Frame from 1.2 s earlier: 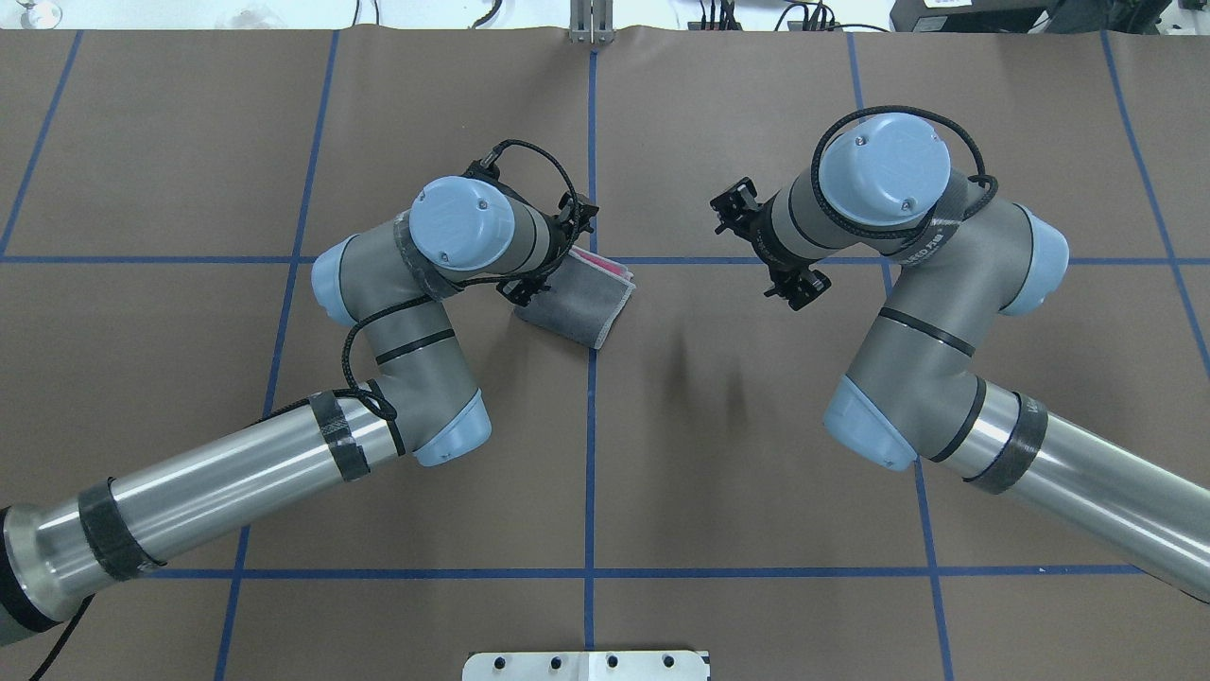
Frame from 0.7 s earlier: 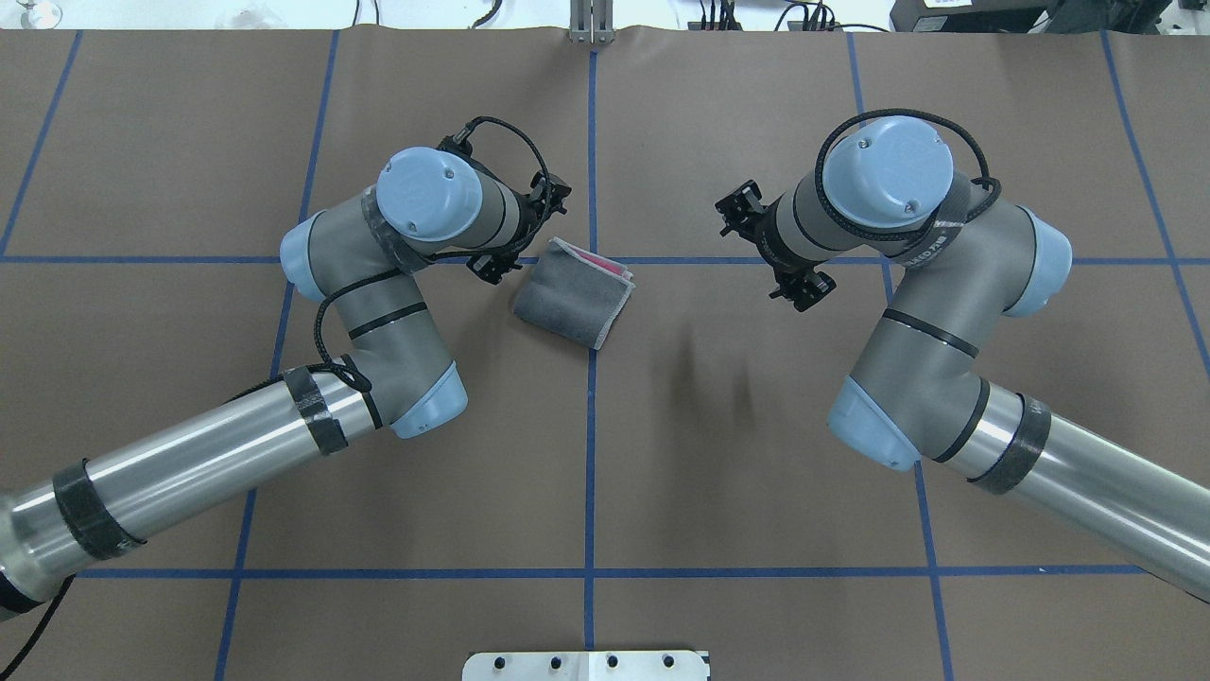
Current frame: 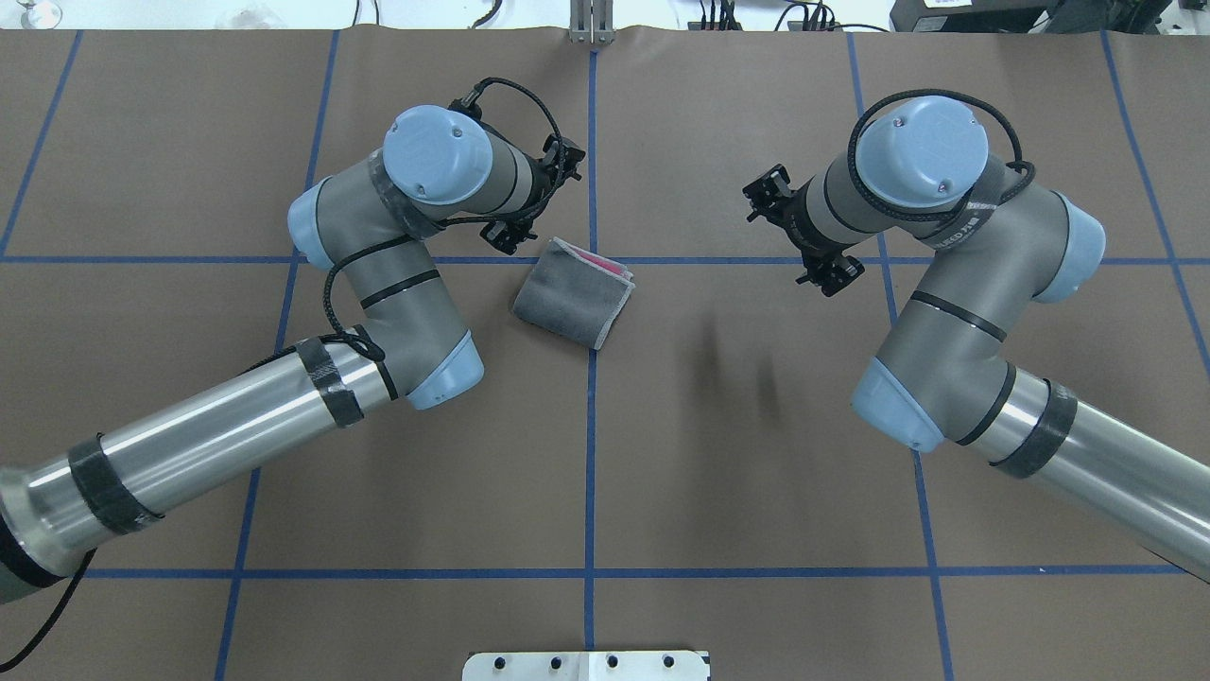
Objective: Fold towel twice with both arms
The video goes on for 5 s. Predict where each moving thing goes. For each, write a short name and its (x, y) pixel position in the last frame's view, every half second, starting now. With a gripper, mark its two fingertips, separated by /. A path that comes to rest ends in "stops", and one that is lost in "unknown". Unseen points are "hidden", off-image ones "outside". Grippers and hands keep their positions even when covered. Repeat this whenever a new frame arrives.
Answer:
robot's left gripper: (546, 226)/(586, 173) (560, 225)/(600, 172) (583, 247)/(623, 194) (570, 238)/(610, 186) (553, 238)/(591, 187) (531, 220)/(571, 170) (498, 192)/(540, 139) (317, 194)/(382, 160) (72, 251)/(157, 263) outside outside
robot's right gripper: (771, 218)/(816, 273) (778, 219)/(824, 274) (782, 220)/(827, 275) (782, 222)/(828, 277) (788, 231)/(833, 284) (788, 233)/(834, 287) (795, 215)/(842, 269) (867, 183)/(926, 226) (1027, 166)/(1098, 194) (1132, 225)/(1203, 220) (1208, 255)/outside

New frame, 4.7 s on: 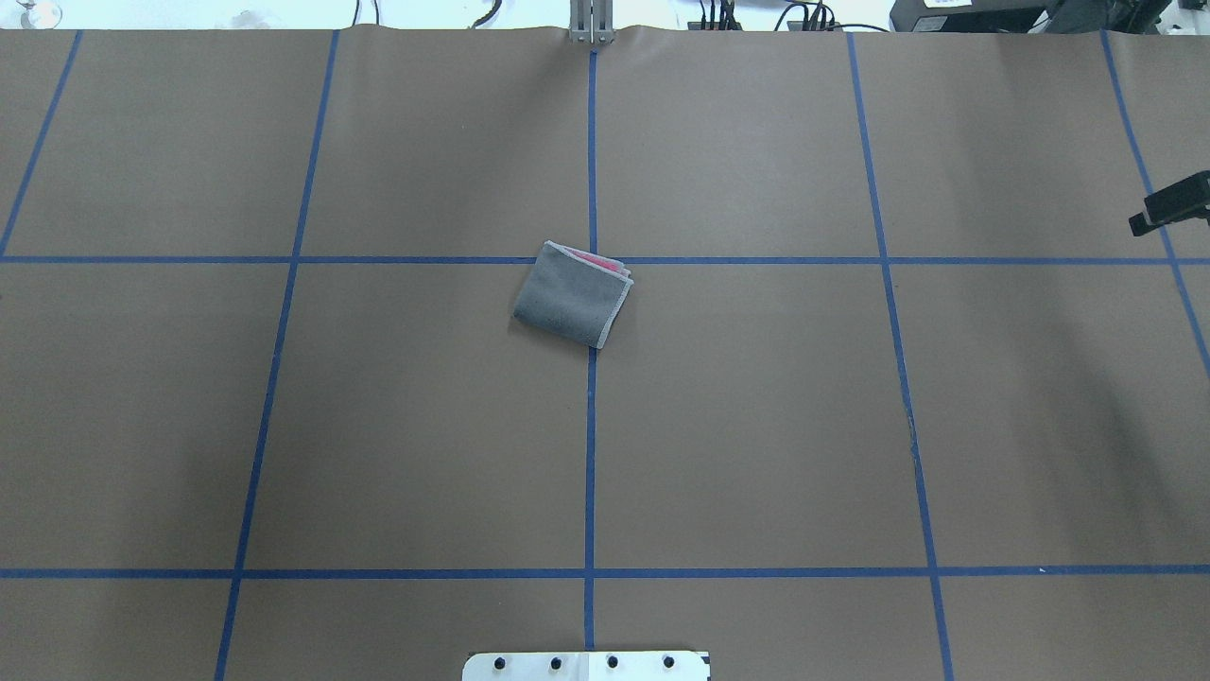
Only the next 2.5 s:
robot's right gripper: (1172, 247)/outside outside outside outside outside outside

